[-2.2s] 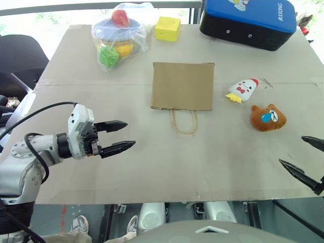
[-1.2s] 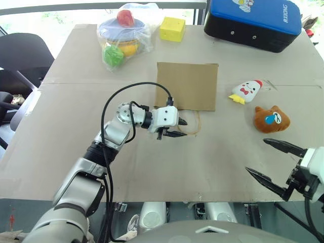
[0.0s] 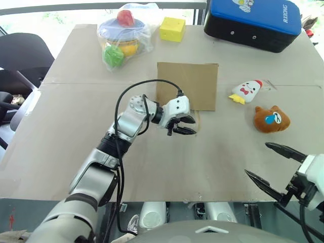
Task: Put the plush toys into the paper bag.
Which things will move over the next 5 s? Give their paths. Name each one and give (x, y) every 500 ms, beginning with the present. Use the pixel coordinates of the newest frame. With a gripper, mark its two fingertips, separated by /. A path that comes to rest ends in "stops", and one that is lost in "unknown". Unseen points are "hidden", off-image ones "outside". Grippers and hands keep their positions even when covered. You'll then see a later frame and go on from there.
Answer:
brown paper bag: (186, 87) (186, 87) (187, 86) (188, 85) (189, 84) (190, 84) (185, 84) (179, 85) (173, 85) (167, 91) (161, 97)
white chicken plush toy: (247, 91) (247, 91) (247, 91) (247, 91) (247, 91) (247, 91) (245, 91) (244, 90) (242, 89) (241, 89) (239, 89)
brown bear plush toy: (271, 119) (271, 119) (271, 119) (271, 119) (271, 119) (271, 119) (270, 119) hidden (268, 117) (266, 116) (264, 115)
left gripper: (195, 122)/(196, 133) (199, 126)/(202, 135) (203, 121)/(205, 129) (206, 112)/(207, 117) (208, 102)/(208, 104) (207, 98)/(207, 99) (197, 59)/(196, 61) (192, 47)/(191, 50) (194, 61)/(193, 63) (194, 49)/(194, 51) (194, 36)/(194, 39)
right gripper: (265, 143)/(245, 170) (265, 144)/(244, 170) (258, 138)/(239, 160) (245, 129)/(232, 143) (233, 119)/(224, 127) (208, 115)/(207, 118) (191, 126)/(191, 129) (199, 111)/(197, 115) (210, 85)/(206, 89) (192, 97)/(190, 101) (175, 109)/(173, 112)

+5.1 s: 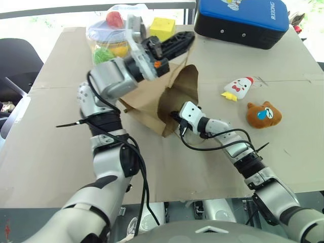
brown paper bag: (160, 99) (161, 101) (163, 103) (165, 102) (165, 102) (163, 100) (165, 97) (169, 93) (164, 93) (151, 104) (150, 108)
white chicken plush toy: (238, 89) (243, 90) (243, 90) (248, 90) (247, 90) (247, 90) (248, 89) (251, 88) (203, 90) (174, 104) (172, 115)
brown bear plush toy: (264, 115) (268, 117) (268, 117) (272, 119) (272, 119) (272, 118) (272, 118) (272, 118) (270, 118) stops
left gripper: (194, 33)/(194, 36) (179, 45)/(180, 49) (180, 90)/(180, 92) (182, 120)/(183, 139) (187, 133)/(187, 139) (185, 109)/(185, 110) (177, 85)/(177, 87) (169, 63)/(170, 66) (169, 60)/(170, 63) (172, 72)/(172, 74) (171, 74)/(171, 76)
right gripper: (171, 112)/(170, 114) (193, 99)/(187, 110) (235, 90)/(218, 109) (240, 104)/(224, 128) (244, 113)/(227, 138) (252, 106)/(231, 127) (249, 90)/(237, 109) (244, 73)/(243, 89) (203, 80)/(201, 87) (171, 95)/(170, 101) (167, 108)/(166, 113)

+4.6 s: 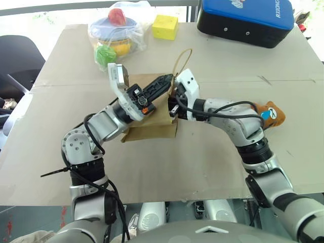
brown paper bag: (148, 107) (154, 103) (171, 88) (171, 103) (195, 102) (213, 100) (204, 99) (199, 97) (189, 89) (178, 82) (182, 86)
white chicken plush toy: (170, 107) (174, 113) (180, 105) (181, 115) (200, 111) (213, 107) (201, 105) (195, 103) (185, 97) (174, 92) (176, 93)
brown bear plush toy: (267, 115) (269, 116) (268, 115) (269, 116) (269, 117) (270, 117) (271, 117) (271, 117) (272, 117) (272, 118) (259, 83)
left gripper: (172, 75)/(173, 77) (176, 73)/(177, 75) (195, 72)/(195, 75) (179, 87)/(179, 88) (182, 86)/(182, 87) (185, 82)/(186, 83) (202, 85)/(211, 103) (214, 86)/(217, 93) (205, 79)/(206, 82) (193, 72)/(193, 74) (194, 71)/(194, 73)
right gripper: (166, 98)/(165, 104) (170, 106)/(168, 111) (180, 100)/(176, 108) (187, 103)/(177, 115) (218, 95)/(203, 109) (236, 91)/(217, 107) (213, 98)/(200, 113) (206, 95)/(193, 109) (229, 85)/(211, 98) (271, 91)/(246, 103) (259, 72)/(243, 80)

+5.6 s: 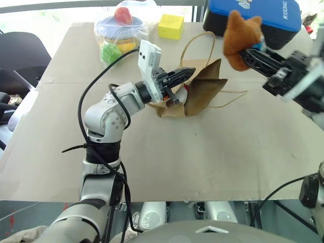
brown paper bag: (186, 90) (182, 92) (177, 94) (175, 94) (176, 94) (170, 98) (157, 102) (158, 101) (154, 101) stops
white chicken plush toy: (178, 96) (175, 97) (170, 99) (170, 101) (170, 101) (164, 104) (151, 106) (151, 106) (149, 106) stops
brown bear plush toy: (244, 41) (204, 76) (183, 103) (205, 126) (210, 124) (199, 121) (171, 111) (166, 112) (165, 109) (163, 108) (163, 108)
left gripper: (195, 68)/(195, 70) (193, 72)/(193, 74) (187, 75)/(187, 77) (188, 73)/(188, 75) (188, 78)/(188, 80) (187, 82)/(187, 83) (179, 85)/(180, 87) (178, 88)/(179, 90) (174, 79)/(174, 81) (169, 79)/(169, 82) (168, 80)/(168, 82)
right gripper: (244, 50)/(240, 53) (208, 75)/(202, 86) (188, 93)/(178, 112) (198, 94)/(187, 112) (205, 111)/(199, 125) (197, 115)/(195, 125) (169, 103)/(165, 116) (191, 91)/(180, 118) (216, 112)/(200, 120) (220, 117)/(204, 122) (199, 104)/(197, 106)

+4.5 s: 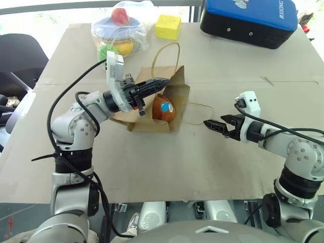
brown paper bag: (153, 101) (154, 101) (186, 88) (209, 100) (215, 100) (220, 100) (217, 91) (216, 83) (216, 83) (208, 102) (204, 114)
white chicken plush toy: (148, 106) (148, 106) (181, 98) (205, 108) (209, 109) (212, 110) (211, 101) (211, 92) (214, 86) hidden hidden
brown bear plush toy: (163, 108) (163, 108) (184, 92) (206, 103) (210, 106) (213, 107) (211, 96) (213, 86) (215, 79) (209, 97) (206, 112)
left gripper: (169, 79)/(169, 82) (168, 80)/(168, 82) (173, 57)/(174, 59) (195, 66)/(195, 68) (161, 79)/(164, 92) (182, 102)/(183, 120) (187, 95)/(195, 113) (193, 87)/(207, 102) (195, 88)/(198, 89) (177, 94)/(179, 100) (165, 97)/(170, 119)
right gripper: (220, 117)/(204, 122) (199, 104)/(197, 106) (206, 42)/(204, 45) (235, 67)/(226, 70) (245, 95)/(232, 109) (234, 135)/(232, 140) (214, 125)/(212, 129) (196, 116)/(195, 119) (204, 122)/(201, 128) (245, 126)/(233, 144) (257, 121)/(239, 149)

